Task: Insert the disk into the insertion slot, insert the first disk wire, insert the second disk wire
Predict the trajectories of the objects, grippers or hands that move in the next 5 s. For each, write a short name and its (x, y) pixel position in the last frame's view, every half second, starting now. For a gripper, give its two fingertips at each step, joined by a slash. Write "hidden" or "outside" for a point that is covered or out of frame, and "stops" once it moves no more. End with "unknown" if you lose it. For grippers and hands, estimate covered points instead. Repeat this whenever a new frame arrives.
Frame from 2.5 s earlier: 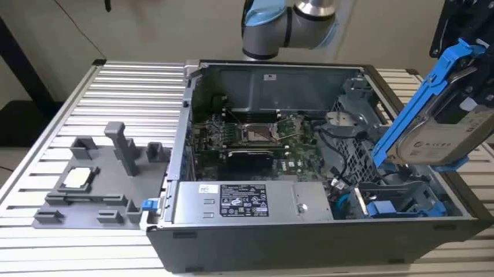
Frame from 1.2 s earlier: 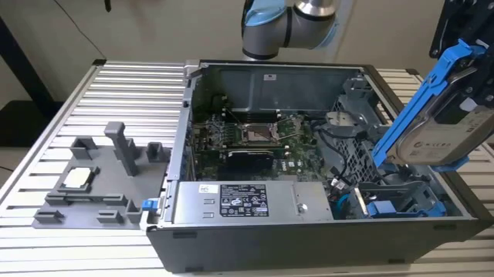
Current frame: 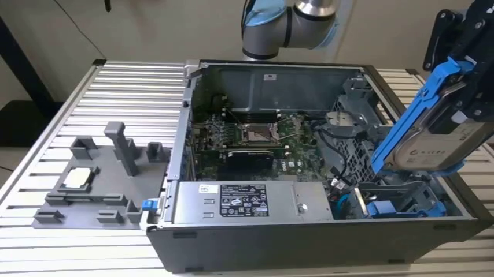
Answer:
hard disk in blue caddy: (445, 122) (441, 127) (437, 133) (433, 139) (429, 144) (427, 147) (425, 150) (423, 154) (421, 157) stops
gripper: (426, 116)/(439, 130) (423, 121)/(436, 136) (420, 127)/(432, 142) (416, 133)/(428, 147) (414, 138)/(425, 153) (411, 144)/(422, 158) (409, 149)/(420, 163) (407, 151)/(418, 165) (406, 152)/(416, 166) (405, 154)/(415, 168) (403, 154)/(412, 168)

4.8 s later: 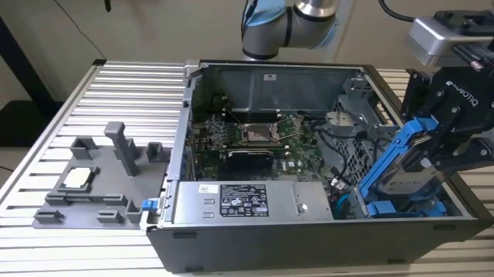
hard disk in blue caddy: (419, 158) (419, 158) (420, 158) (421, 158) (422, 157) (421, 158) (420, 160) (418, 162) (417, 165) (413, 170) (395, 194)
gripper: (404, 154)/(413, 168) (402, 154)/(411, 169) (403, 154)/(412, 168) (405, 152)/(414, 167) (406, 150)/(415, 165) (406, 152)/(416, 166) (408, 153)/(418, 167) (405, 157)/(415, 171) (402, 161)/(411, 175) stops

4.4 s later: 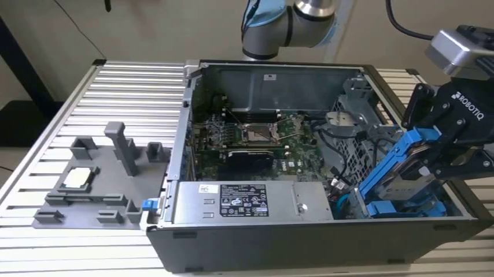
hard disk in blue caddy: (416, 165) (399, 189) (388, 204) stops
gripper: (401, 162)/(410, 176) (401, 161)/(411, 177) (400, 159)/(412, 178) (404, 158)/(416, 177) (413, 157)/(426, 176) (421, 155)/(435, 173) (421, 152)/(435, 170) (422, 147)/(436, 166) (421, 143)/(434, 161) (423, 141)/(436, 158) (423, 141)/(437, 158)

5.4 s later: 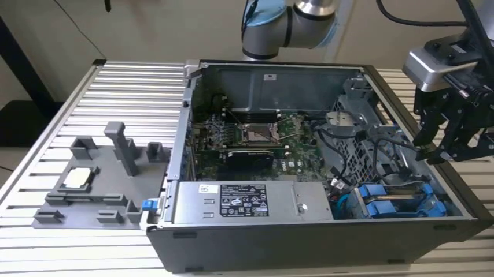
gripper: (422, 142)/(436, 159) (420, 143)/(434, 160) (420, 143)/(434, 160) (421, 144)/(434, 159) (425, 150)/(429, 155) (425, 150)/(429, 155) (423, 153)/(427, 158) (420, 155)/(424, 160) (419, 158)/(423, 163) (415, 160)/(420, 166) (415, 162)/(419, 167)

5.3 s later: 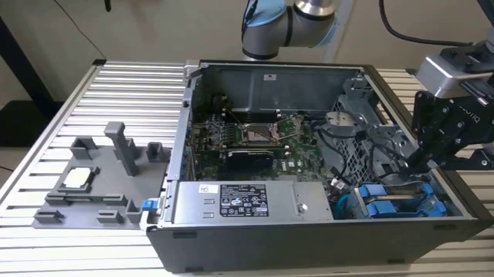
gripper: (417, 163)/(421, 168) (417, 166)/(421, 171) (416, 168)/(420, 173) (417, 170)/(421, 176) (416, 173)/(420, 178) (415, 174)/(419, 180) (415, 176)/(419, 181) stops

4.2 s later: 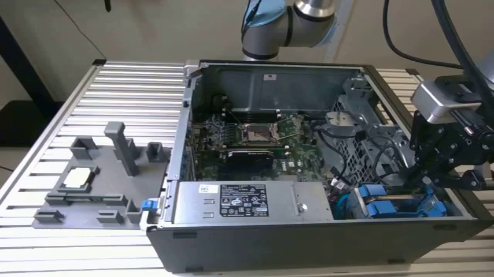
gripper: (414, 177)/(418, 183) (414, 178)/(417, 183) (413, 179)/(417, 184) (412, 181)/(415, 186) (411, 181)/(415, 186) (412, 177)/(418, 186) (420, 168)/(426, 178) (428, 158)/(435, 168) (429, 156)/(437, 166) (426, 152)/(433, 161) (417, 141)/(424, 150)

